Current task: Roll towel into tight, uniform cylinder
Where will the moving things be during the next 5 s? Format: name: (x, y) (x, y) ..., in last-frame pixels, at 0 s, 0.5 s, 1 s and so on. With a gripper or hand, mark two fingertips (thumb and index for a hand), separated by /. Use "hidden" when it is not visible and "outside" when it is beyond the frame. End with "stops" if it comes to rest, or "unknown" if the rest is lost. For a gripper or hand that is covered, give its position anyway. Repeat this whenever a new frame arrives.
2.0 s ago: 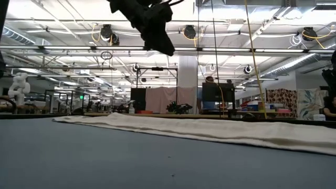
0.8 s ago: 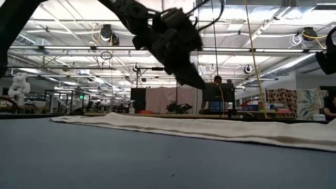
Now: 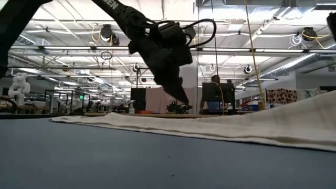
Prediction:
cream striped towel: (239, 126) (247, 120) (247, 119) (246, 120) (246, 122) (246, 122) (246, 122) (240, 113) (237, 110) (234, 110) (231, 112)
robot's left gripper: (187, 101)/(185, 98) (168, 111)/(166, 108) (144, 106)/(141, 106) (128, 92)/(127, 94) (130, 103)/(125, 106) (130, 113)/(124, 116) (125, 118)/(123, 119) (123, 98)/(123, 99) (108, 94)/(108, 94) (102, 94)/(101, 94) (89, 96)/(89, 96)

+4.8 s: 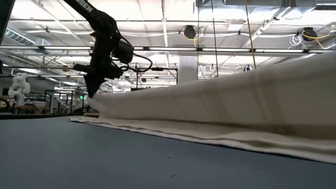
cream striped towel: (231, 109) (230, 115) (226, 124) (223, 132) stops
robot's left gripper: (91, 96)/(91, 96) (89, 96)/(89, 96) (90, 97)/(90, 96) (92, 97)/(92, 97) (84, 95)/(84, 95) (82, 95)/(80, 94) (78, 94)/(75, 92) (75, 104)/(73, 104) (73, 109)/(70, 110) (59, 104)/(58, 104) (73, 105)/(73, 105)

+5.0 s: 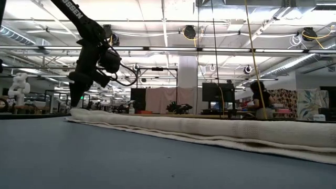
cream striped towel: (221, 133) (221, 133) (221, 133) (217, 133) (213, 132) (214, 133) (214, 133) (215, 133) (219, 133) (222, 134) (224, 135)
robot's left gripper: (73, 105)/(73, 105) (74, 109)/(73, 109) (69, 111)/(69, 111) (52, 101)/(52, 100) (47, 91)/(47, 91) (41, 91)/(41, 90) (95, 97)/(95, 97) (98, 121)/(98, 121) (108, 114)/(108, 114) (99, 100)/(99, 100) (94, 119)/(94, 119)
robot's right gripper: outside outside outside outside outside outside outside (294, 65)/(287, 74) (264, 150)/(264, 150) (246, 97)/(246, 97) (258, 133)/(258, 133)

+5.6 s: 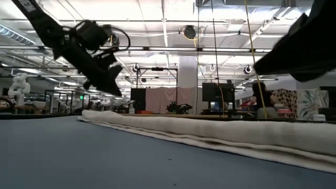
cream striped towel: (227, 136) (227, 136) (229, 138) (232, 142) (232, 142) (233, 145) (227, 147) stops
robot's left gripper: (121, 95)/(121, 95) (100, 105)/(100, 105) (95, 122)/(95, 122) (98, 119)/(99, 119) (114, 96)/(114, 95) (112, 126)/(112, 126) (103, 118)/(103, 118) (104, 77)/(110, 75) (99, 103)/(111, 99) (104, 112)/(116, 110) (105, 120)/(115, 120)
robot's right gripper: (247, 74)/(247, 74) (240, 104)/(240, 104) (226, 140)/(226, 140) (204, 121)/(204, 121) (204, 85)/(204, 85) (200, 137)/(200, 137) (192, 131)/(192, 131) (183, 95)/(183, 95) (193, 96)/(193, 96) (195, 97)/(195, 97) (195, 98)/(195, 98)

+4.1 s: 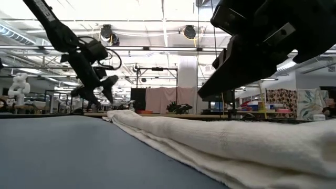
cream striped towel: (227, 147) (226, 147) (225, 147) (224, 147) (194, 134) (170, 123) (161, 119) (160, 120) (155, 123) stops
human hand: outside outside outside outside outside outside (10, 18)/(88, 7) (22, 31)/(90, 18) (42, 28)/(80, 25) outside outside
robot's left gripper: (101, 105)/(113, 102) (103, 115)/(115, 113) (107, 120)/(114, 120) (120, 112)/(121, 112) (139, 83)/(139, 83) (155, 80)/(156, 80) (163, 80)/(163, 80) (162, 80)/(163, 80) (153, 80)/(158, 81) (159, 73)/(163, 70) (154, 50)/(153, 44)
robot's right gripper: (195, 97)/(195, 97) (195, 97)/(195, 97) (196, 98)/(196, 98) (197, 100)/(197, 100) (194, 102)/(194, 102) (194, 104)/(194, 104) (175, 101)/(175, 101) (153, 132)/(153, 132) (154, 143)/(154, 143) (153, 140)/(153, 140) (155, 105)/(156, 105)

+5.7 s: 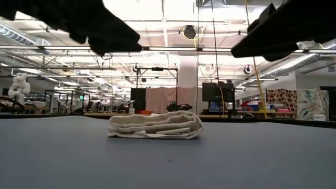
robot's left gripper: (141, 45)/(138, 34) (129, 70)/(113, 64) (130, 62)/(113, 48) (135, 70)/(125, 62) (137, 71)/(134, 54) (117, 64)/(88, 55) (118, 77)/(89, 77) (124, 106)/(98, 121) (132, 110)/(113, 126) (134, 123)/(119, 138) (132, 144)/(130, 145)
robot's right gripper: (233, 52)/(226, 58) (206, 72)/(202, 76) (187, 68)/(184, 77) (187, 73)/(183, 79) (178, 75)/(177, 78) (170, 119)/(169, 113) (171, 104)/(170, 101) (172, 117)/(174, 108) (176, 140)/(178, 134) (179, 140)/(180, 137) (179, 141)/(180, 137)

